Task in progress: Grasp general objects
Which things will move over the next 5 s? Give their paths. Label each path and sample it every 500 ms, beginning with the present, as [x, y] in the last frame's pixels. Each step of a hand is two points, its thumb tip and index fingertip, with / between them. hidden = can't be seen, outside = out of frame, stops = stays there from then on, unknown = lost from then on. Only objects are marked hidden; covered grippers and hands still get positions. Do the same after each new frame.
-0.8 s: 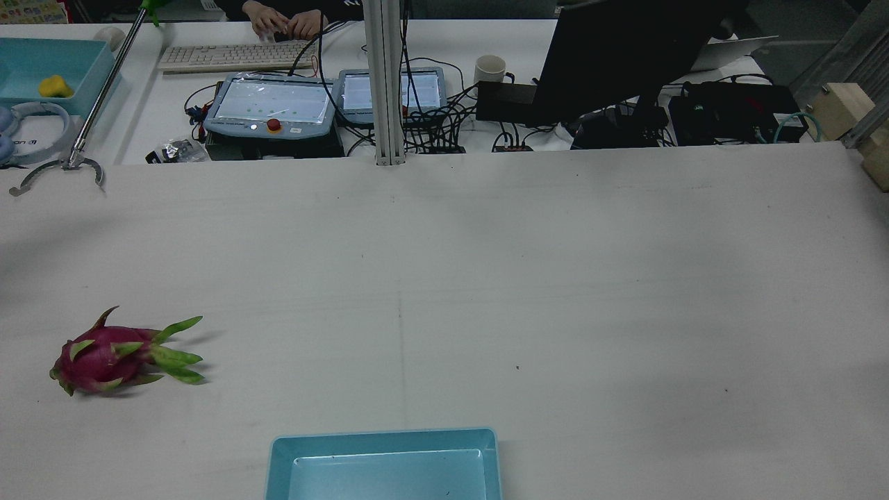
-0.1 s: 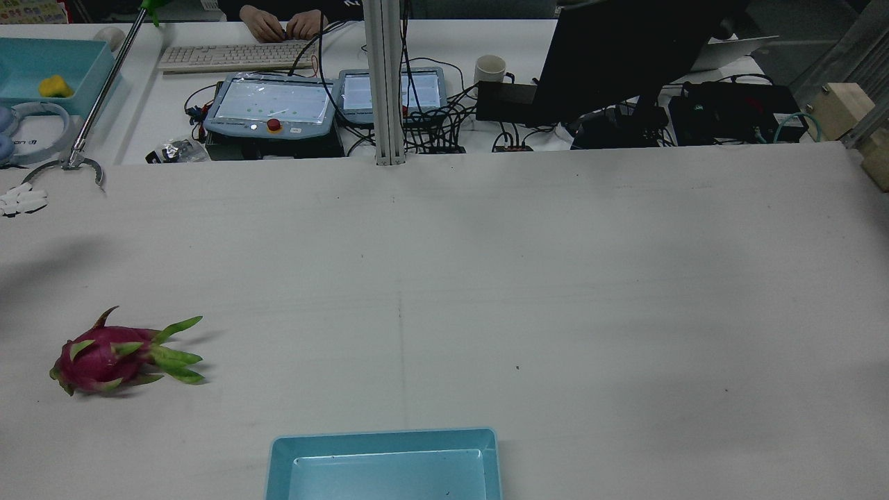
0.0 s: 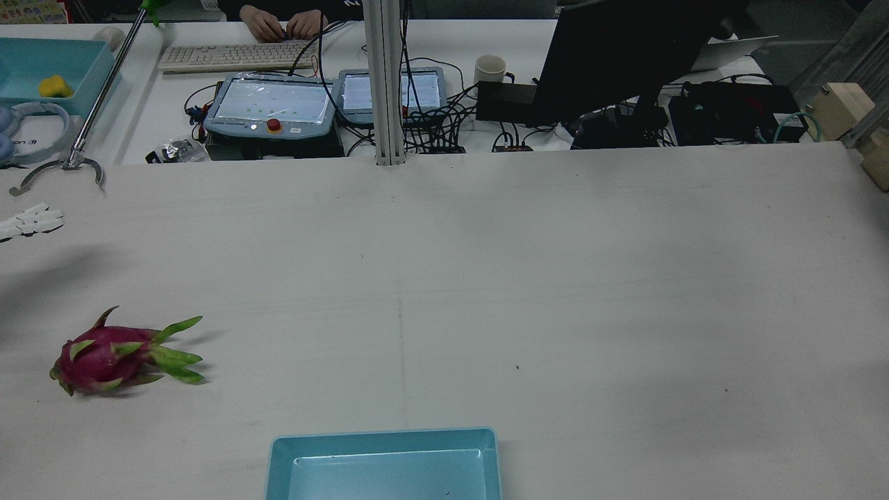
pink dragon fruit: [117, 357] [117, 357] [117, 357] [128, 359] [136, 354] [136, 361] [137, 370] [150, 362] [158, 371] [172, 389] [260, 434]
white five-fingered robot hand: [0, 306]/[62, 224] [0, 347]/[92, 252] [31, 374]/[127, 268] [62, 395]/[158, 288] [74, 405]/[170, 309] [76, 411]/[164, 330] [86, 411]/[157, 344] [122, 394]/[167, 336] [126, 403]/[180, 343] [137, 424]/[205, 361] [225, 474]/[296, 406]

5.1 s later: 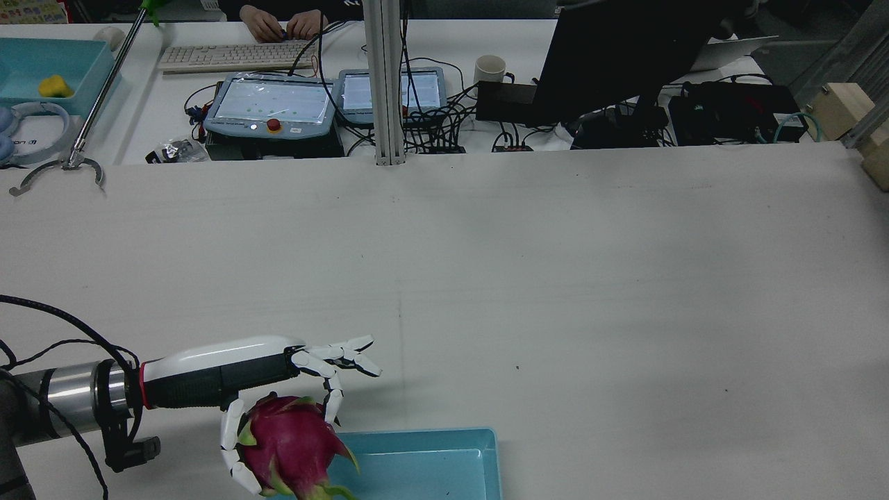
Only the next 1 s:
pink dragon fruit: [293, 450] [337, 471] [368, 483]
white five-fingered robot hand: [258, 492]/[329, 422] [291, 497]/[372, 449] [310, 499]/[411, 445]

